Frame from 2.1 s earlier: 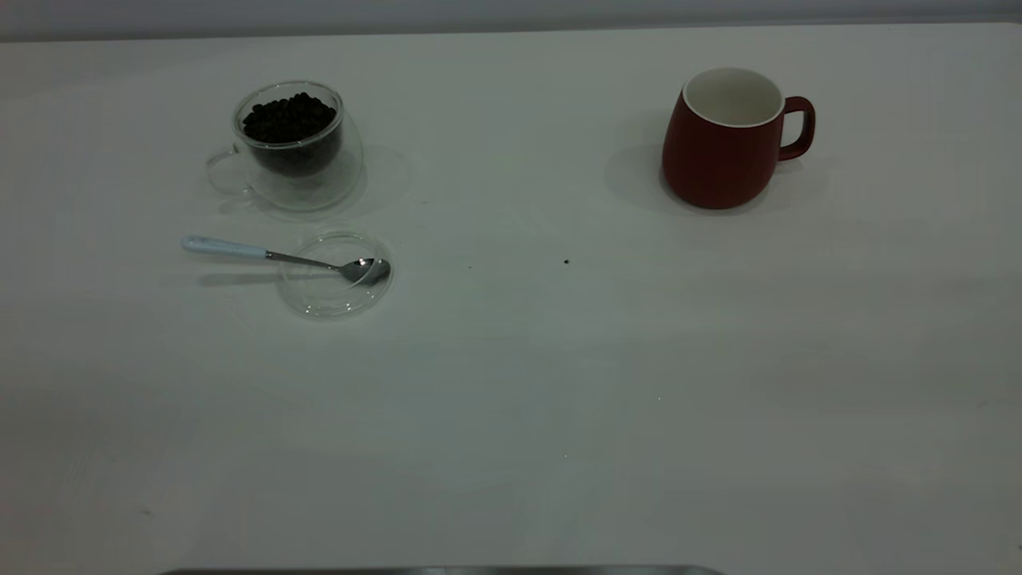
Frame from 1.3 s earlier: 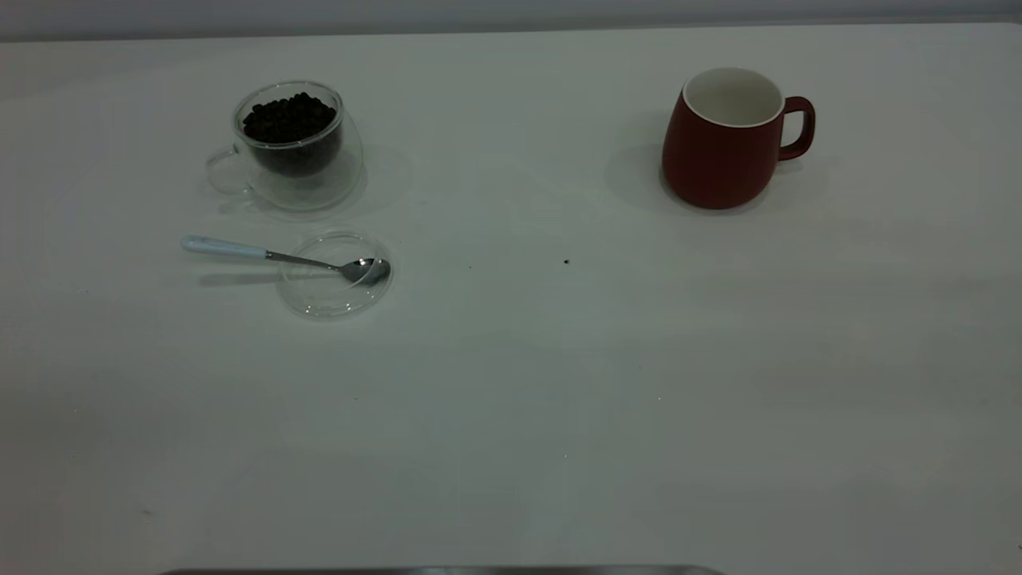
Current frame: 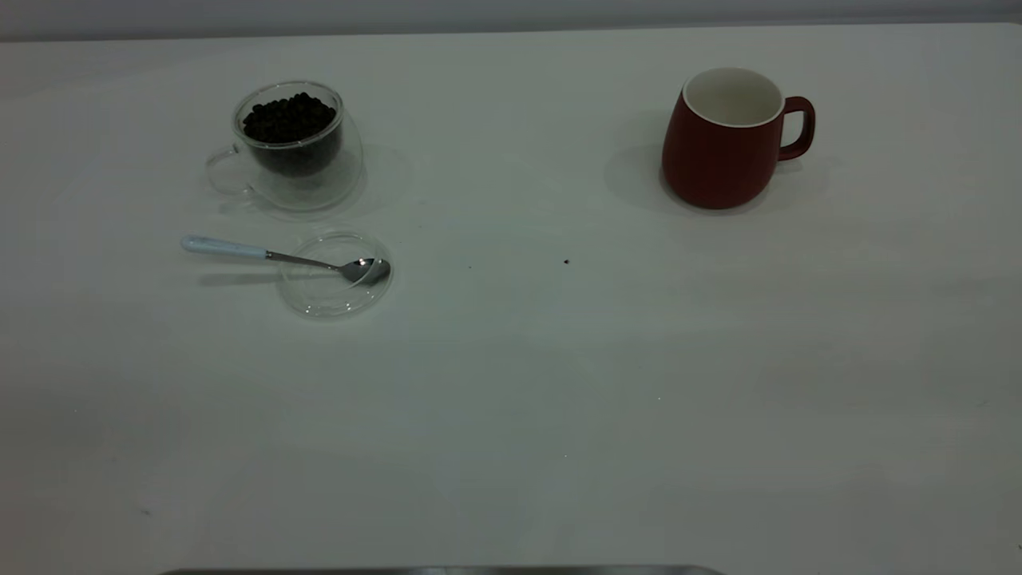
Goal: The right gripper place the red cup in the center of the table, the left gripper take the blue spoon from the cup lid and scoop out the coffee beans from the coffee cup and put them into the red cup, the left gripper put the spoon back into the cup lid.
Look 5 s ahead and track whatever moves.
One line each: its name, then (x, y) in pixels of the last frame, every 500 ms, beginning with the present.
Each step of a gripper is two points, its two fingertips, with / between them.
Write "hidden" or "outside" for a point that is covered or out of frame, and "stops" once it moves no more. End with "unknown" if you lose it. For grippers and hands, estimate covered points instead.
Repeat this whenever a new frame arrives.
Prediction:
red cup: (730, 137) (730, 137) (730, 137) (730, 137) (730, 137) (730, 137) (697, 145) (605, 164) (541, 177) stops
robot's right gripper: outside outside outside outside (915, 137)/(944, 87) (858, 143)/(857, 87) (774, 145)/(766, 88) (654, 176)/(645, 117) (629, 130)/(653, 71) outside outside

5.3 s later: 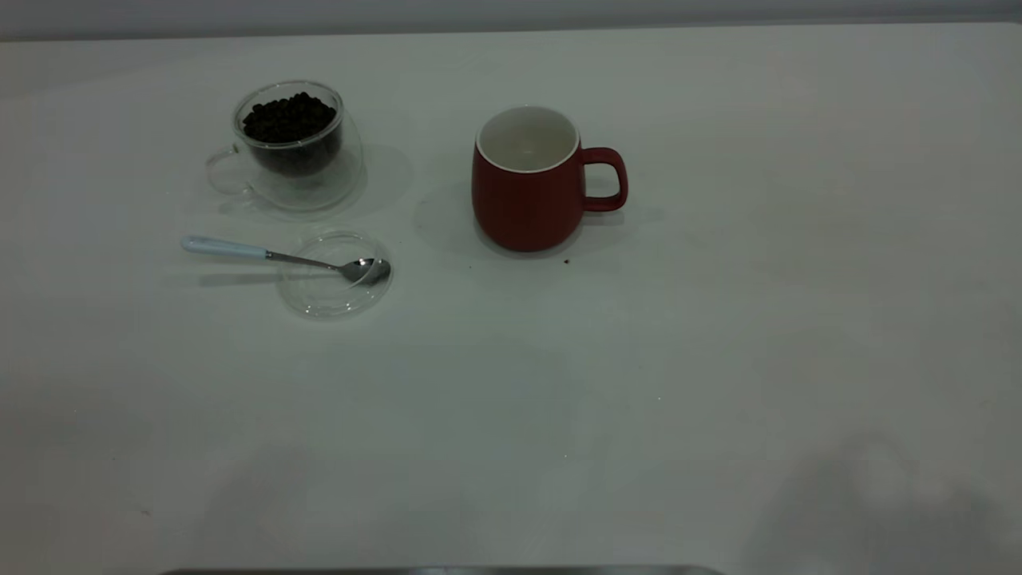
robot's left gripper: outside outside outside outside outside outside outside outside outside (55, 170)/(78, 128) (109, 240)/(127, 205)

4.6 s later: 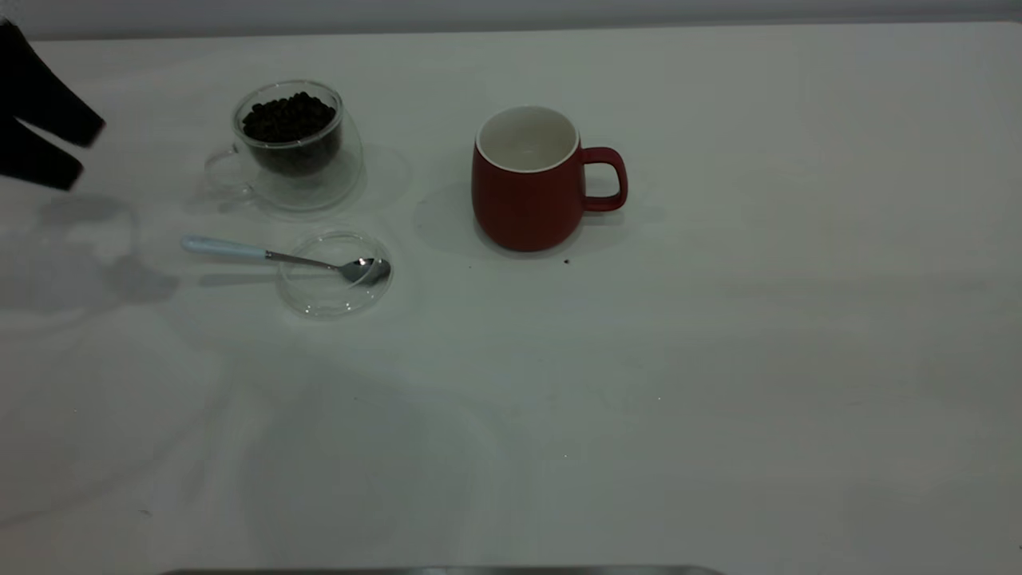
blue-handled spoon: (287, 259) (287, 259) (287, 259) (287, 259) (287, 259) (288, 258) (293, 254) (279, 248) (252, 225) (231, 175) (217, 117)
robot's left gripper: (65, 181)/(87, 140) (117, 245)/(135, 210) (164, 259)/(177, 221) (197, 257)/(211, 221) (230, 288)/(245, 252) (243, 268)/(252, 235) (246, 257)/(250, 244) (234, 252)/(237, 245) (195, 210)/(199, 204) (174, 162)/(178, 154) (128, 23)/(131, 15)

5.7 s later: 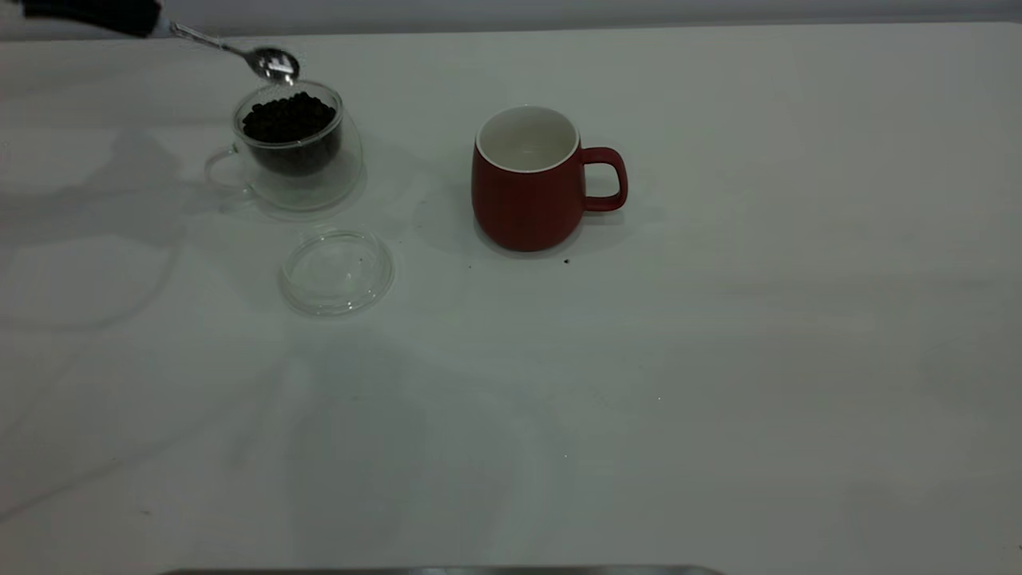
blue-handled spoon: (198, 38) (215, 80) (222, 104) (230, 114) (238, 125) (212, 117) (195, 100) (188, 78) (179, 70) (194, 65) (277, 51)
spoonful of coffee beans: (292, 121) (292, 121) (292, 121) (294, 121) (295, 121) (289, 117) (283, 102) (276, 82) (267, 73) (282, 69) (363, 56)
robot's left gripper: (147, 28)/(151, 26) (173, 71)/(177, 69) (180, 94)/(185, 89) (192, 118)/(197, 109) (201, 124)/(205, 114) (159, 116)/(163, 106) (153, 108)/(156, 97) (141, 82)/(143, 70) (136, 75)/(137, 63) (145, 74)/(147, 62) (242, 56)/(244, 43)

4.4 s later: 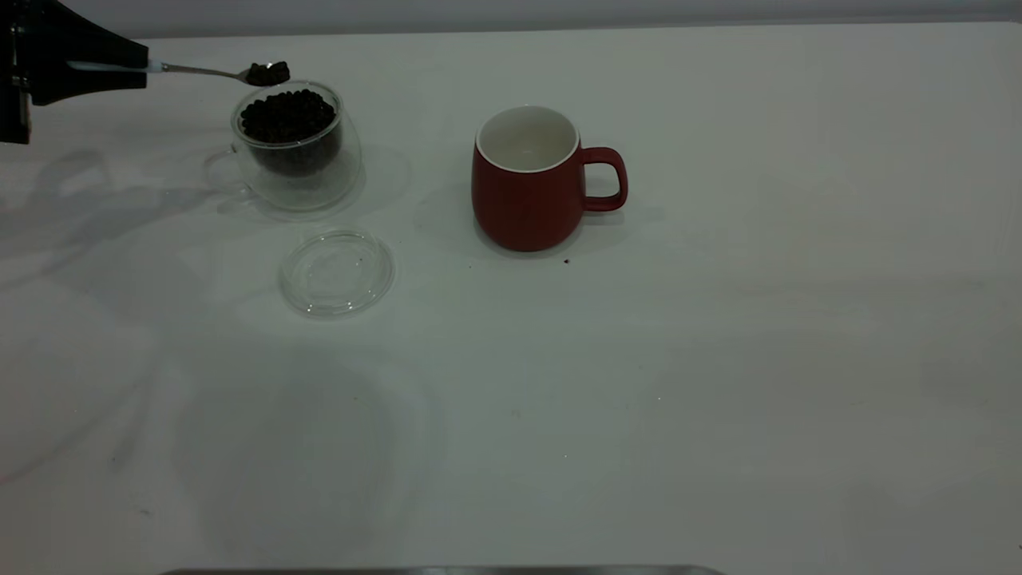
blue-handled spoon: (179, 70) (259, 51) (346, 54) (408, 66) (421, 71) (434, 75) (392, 88) (319, 105) (254, 169) (264, 244) (269, 254)
spoonful of coffee beans: (267, 73) (345, 55) (432, 62) (490, 77) hidden hidden hidden hidden hidden hidden hidden
robot's left gripper: (138, 75)/(139, 63) (224, 55)/(225, 42) (312, 58)/(314, 45) (383, 71)/(386, 58) (402, 75)/(405, 65) (400, 76)/(403, 71) (395, 66)/(397, 61) (271, 78)/(273, 70) (184, 181)/(186, 171) (218, 259)/(220, 250) (222, 263)/(225, 254)

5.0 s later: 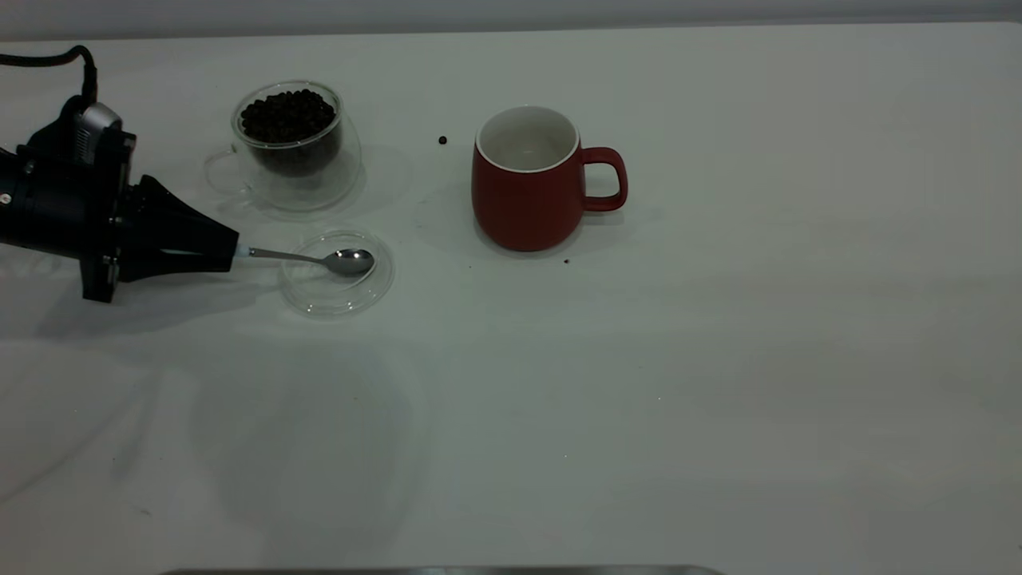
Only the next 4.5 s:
blue-handled spoon: (268, 254) (276, 257) (282, 263) stops
robot's left gripper: (222, 263)/(225, 254) (237, 264)/(242, 251) (216, 280)/(236, 243) (71, 181)/(111, 153) outside outside outside outside outside outside

